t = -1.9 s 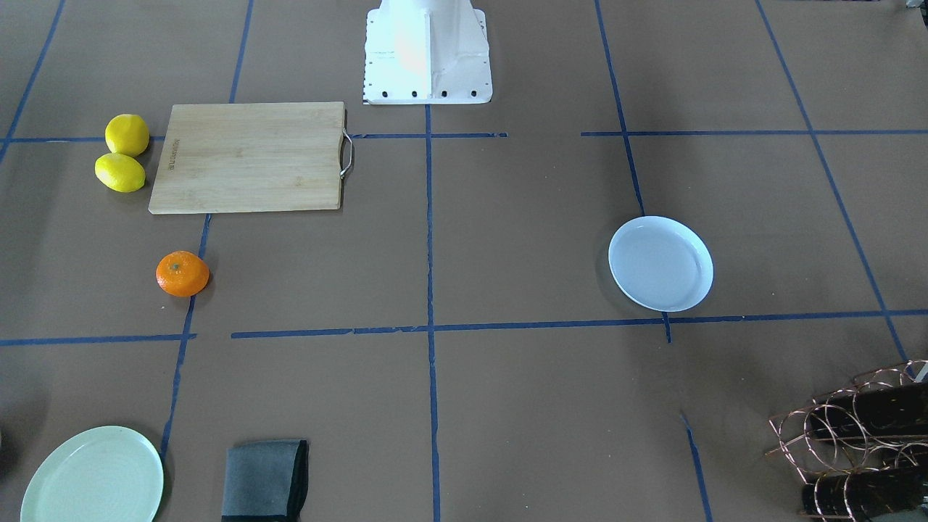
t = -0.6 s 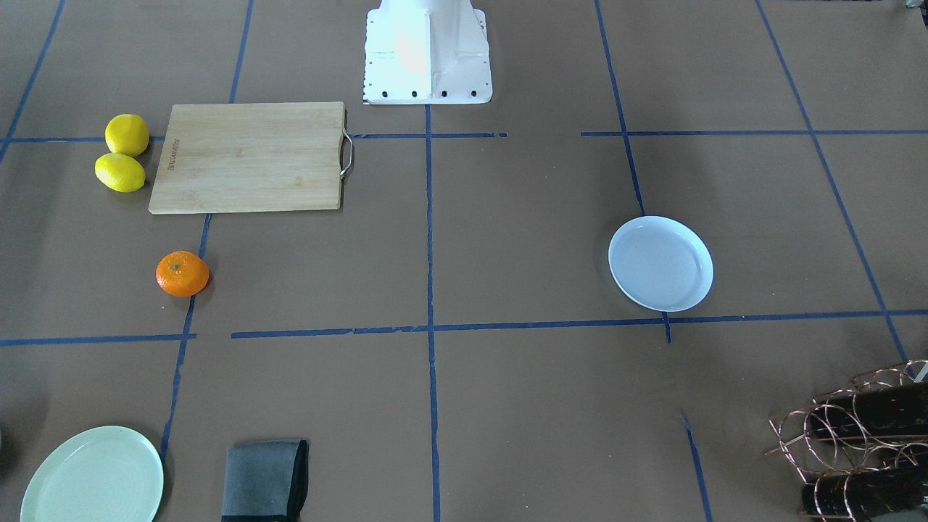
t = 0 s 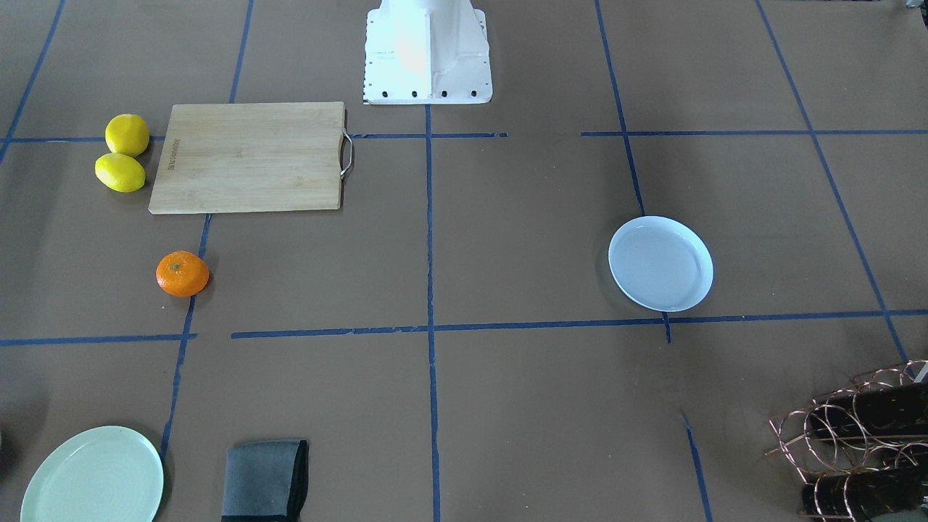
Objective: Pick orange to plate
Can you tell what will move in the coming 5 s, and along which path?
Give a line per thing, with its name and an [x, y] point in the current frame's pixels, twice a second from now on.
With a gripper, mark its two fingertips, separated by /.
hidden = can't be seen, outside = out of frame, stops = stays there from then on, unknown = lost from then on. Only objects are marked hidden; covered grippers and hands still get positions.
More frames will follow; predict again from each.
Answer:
pale blue plate: [661, 264] [661, 264] [661, 264] [661, 264] [660, 263] [656, 261] [625, 258] [549, 274] [505, 271] [460, 268] [429, 265]
robot's left gripper: outside [879, 219]/[823, 194] [796, 239]/[748, 228] [726, 258]/[701, 255] [717, 262]/[693, 260] [700, 263]/[697, 263] [682, 257]/[681, 257] [601, 274]/[600, 274] [493, 263]/[492, 263] [477, 261]/[475, 261] [519, 254]/[475, 248]

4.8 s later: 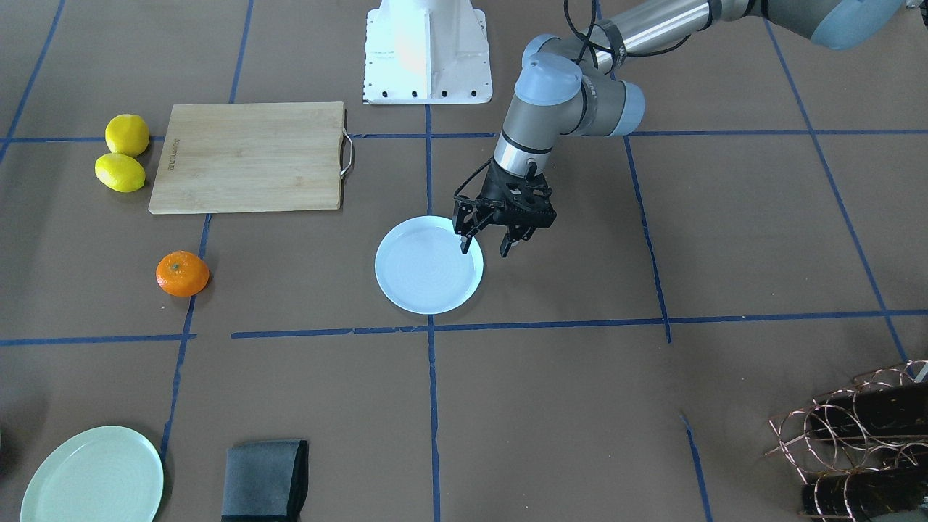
orange: [183, 274] [183, 274] [183, 274] [183, 274] [183, 274] [183, 274] [183, 274] [183, 274] [183, 274] [185, 274] [227, 274]
robot's left gripper: [494, 257]/[464, 254] [621, 253]/[567, 238] [878, 257]/[809, 232] outside outside outside outside stops
robot's right gripper: outside outside outside outside outside [55, 265]/outside [175, 278]/[115, 293] [200, 274]/[143, 288] [207, 274]/[152, 287] [211, 275]/[158, 287] [249, 278]/[205, 287]

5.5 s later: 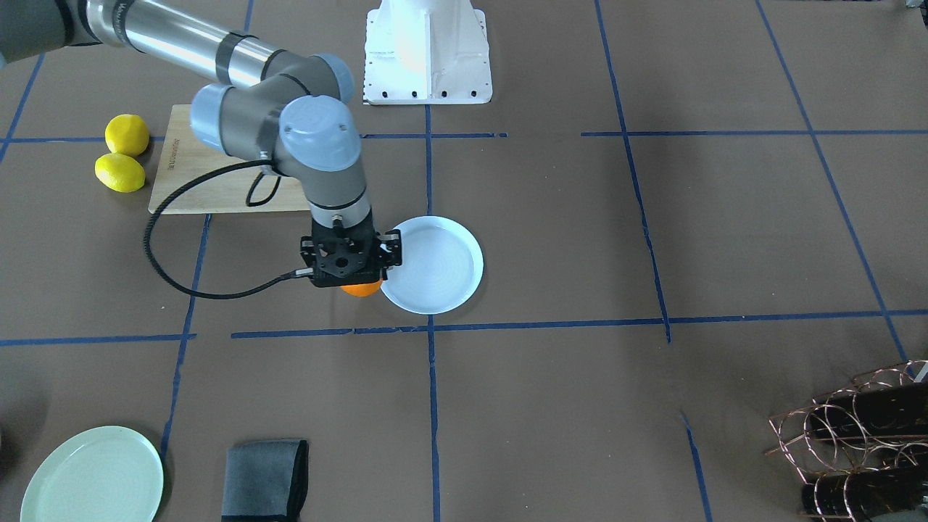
orange: [360, 274] [399, 267] [435, 261] [432, 261] stops
robot's right gripper: [381, 279]/[338, 283] [459, 278]/[417, 278] [456, 269]/[416, 268] [458, 266]/[408, 265] [413, 268]/[357, 271] [224, 280]/[154, 297] outside outside outside outside outside

